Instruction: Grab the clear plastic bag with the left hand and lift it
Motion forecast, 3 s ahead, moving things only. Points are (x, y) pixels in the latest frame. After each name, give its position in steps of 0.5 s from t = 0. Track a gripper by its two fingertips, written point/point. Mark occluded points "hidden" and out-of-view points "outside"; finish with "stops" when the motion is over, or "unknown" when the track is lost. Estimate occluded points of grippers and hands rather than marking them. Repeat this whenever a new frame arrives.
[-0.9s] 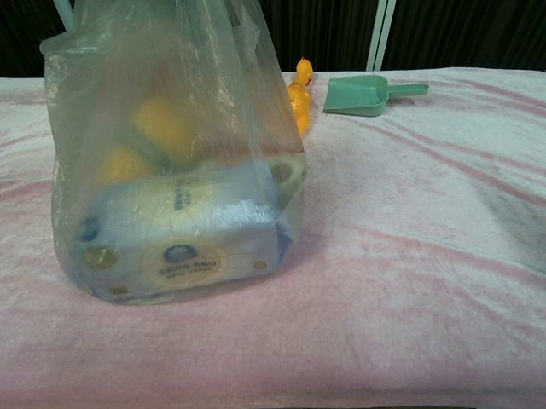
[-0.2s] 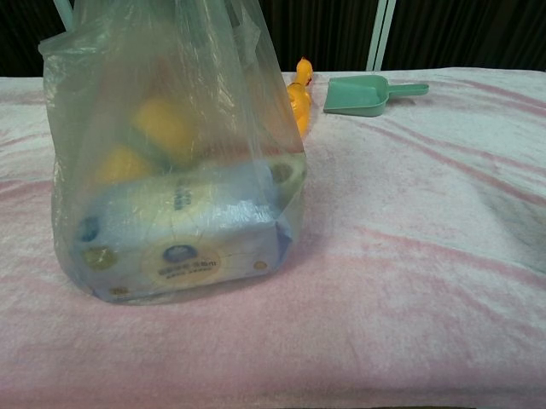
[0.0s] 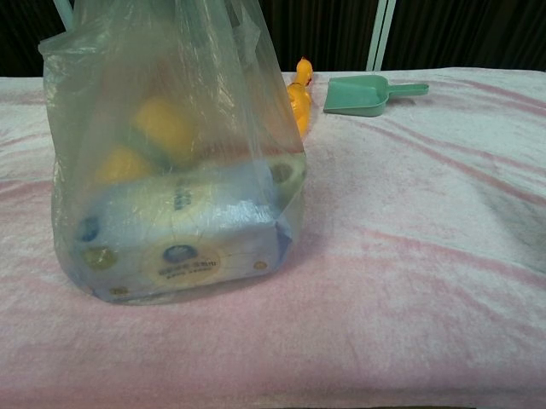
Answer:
clear plastic bag with groceries: (173, 149) (175, 149) (179, 149) (182, 149) (192, 149) (220, 140) (280, 113)
left gripper: outside outside (187, 4)/(192, 24) (182, 20)/(188, 23) outside outside outside

